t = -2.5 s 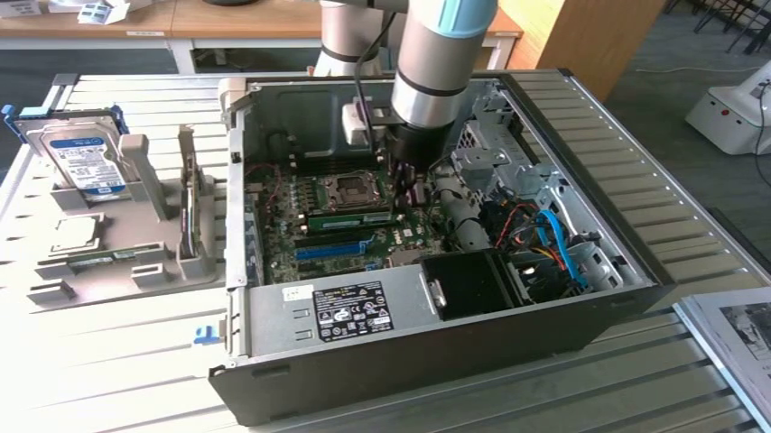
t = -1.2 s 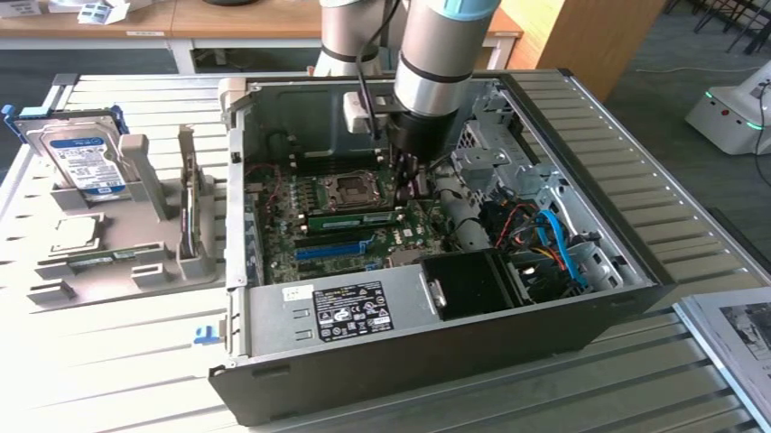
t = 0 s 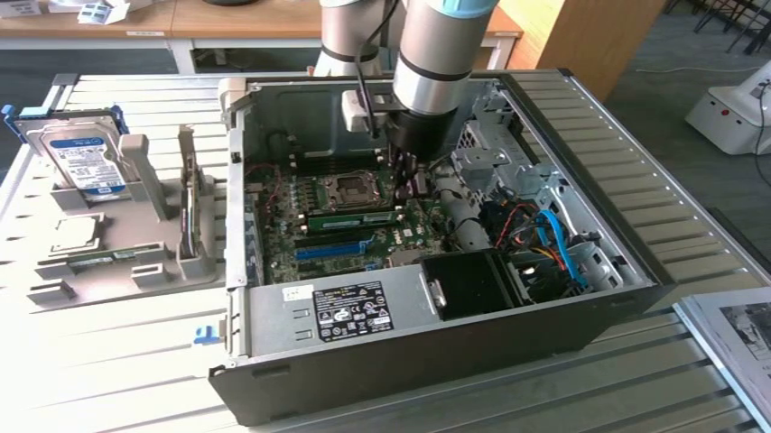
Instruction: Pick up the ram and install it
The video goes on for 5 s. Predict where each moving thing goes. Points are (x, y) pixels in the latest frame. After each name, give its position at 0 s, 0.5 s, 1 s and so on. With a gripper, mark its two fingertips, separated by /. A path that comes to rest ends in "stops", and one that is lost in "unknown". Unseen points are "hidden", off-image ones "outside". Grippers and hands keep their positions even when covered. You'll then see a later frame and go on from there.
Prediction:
black robot gripper: (401, 204)/(400, 200) (396, 204)/(395, 200) (389, 205)/(388, 200) (381, 206)/(380, 201) (373, 207)/(372, 202) (364, 207)/(363, 203) (356, 208)/(355, 203) (349, 209)/(348, 204) (345, 209)/(344, 204) stops

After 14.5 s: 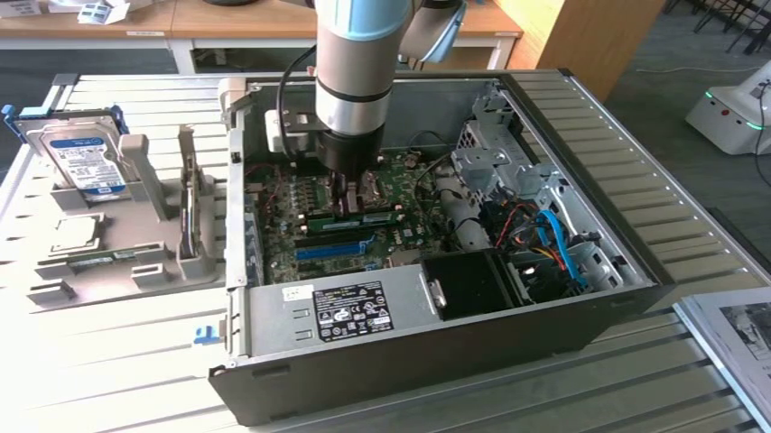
black robot gripper: (341, 220)/(341, 215) (341, 221)/(341, 216) (341, 221)/(341, 216) (341, 221)/(341, 216) (341, 219)/(341, 214) (341, 217)/(341, 212) (341, 215)/(341, 210) (341, 211)/(341, 207) (341, 208)/(341, 204) (341, 206)/(341, 201) (341, 202)/(341, 197)

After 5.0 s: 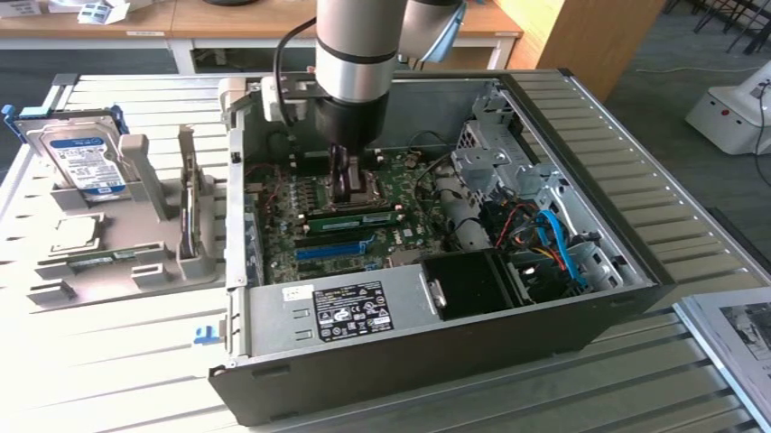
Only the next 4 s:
black robot gripper: (341, 202)/(341, 197) (341, 198)/(341, 194) (341, 195)/(341, 190) (341, 192)/(341, 187) (341, 189)/(341, 184) (341, 185)/(341, 180) (341, 182)/(341, 177) (342, 178)/(342, 173) (342, 175)/(342, 170)

